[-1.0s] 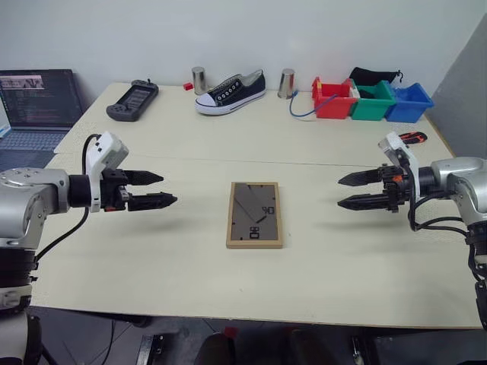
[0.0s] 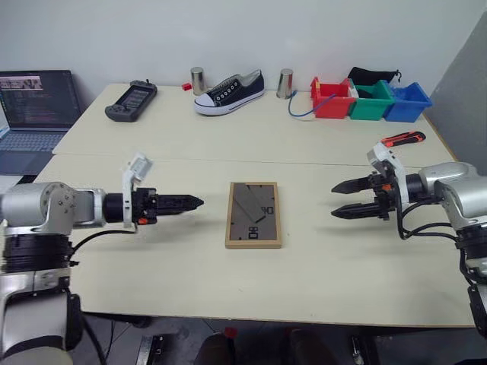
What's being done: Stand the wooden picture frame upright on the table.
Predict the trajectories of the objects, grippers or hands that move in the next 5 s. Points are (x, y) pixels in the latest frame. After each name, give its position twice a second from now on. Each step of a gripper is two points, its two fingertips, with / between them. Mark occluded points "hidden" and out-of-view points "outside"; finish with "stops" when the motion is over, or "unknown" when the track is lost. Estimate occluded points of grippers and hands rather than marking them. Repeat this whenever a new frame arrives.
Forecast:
wooden picture frame: (253, 214) (253, 214) (253, 214) (253, 214) (244, 211) (246, 212) (250, 207) (247, 192) (260, 189) stops
left gripper: (204, 202)/(198, 206) (224, 212)/(213, 220) (229, 214)/(218, 223) (232, 217)/(221, 225) (240, 217)/(230, 223) (238, 224)/(231, 227) (237, 220)/(231, 224) (234, 208)/(229, 212) (246, 207)/(241, 211) stops
right gripper: (330, 213)/(331, 190) (314, 218)/(315, 204) (298, 227)/(300, 224) (282, 224)/(283, 222) (269, 224)/(270, 221) (269, 224)/(270, 221) (272, 224)/(274, 221) (313, 217)/(314, 212) (273, 176)/(276, 162) (253, 178)/(261, 163) (258, 176)/(263, 165)

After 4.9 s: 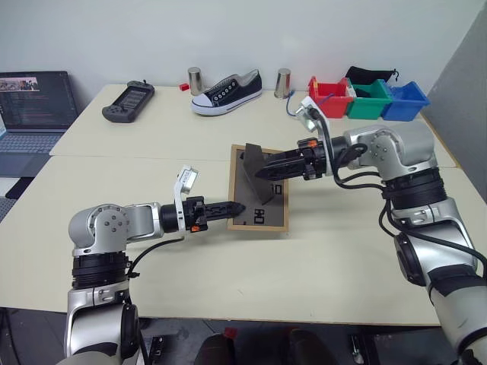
wooden picture frame: (259, 188) (262, 190) (258, 181) (258, 177) (262, 176) (258, 176) (263, 172) (262, 154) (260, 136) (255, 170) (254, 182)
left gripper: (246, 208)/(240, 211) (248, 208)/(243, 212) (243, 197)/(238, 202) (242, 192)/(237, 197) (246, 191)/(240, 197) (243, 191)/(237, 197) (250, 194)/(245, 202) (228, 189)/(217, 187) (207, 183)/(189, 173) (203, 203)/(184, 189) (205, 205)/(185, 192)
right gripper: (254, 175)/(260, 163) (272, 179)/(274, 169) (304, 192)/(306, 166) (294, 193)/(301, 191) (266, 183)/(277, 215) (267, 195)/(272, 202) (272, 188)/(275, 198) (269, 163)/(272, 165) (266, 139)/(269, 132) (262, 155)/(266, 153) (261, 167)/(264, 162)

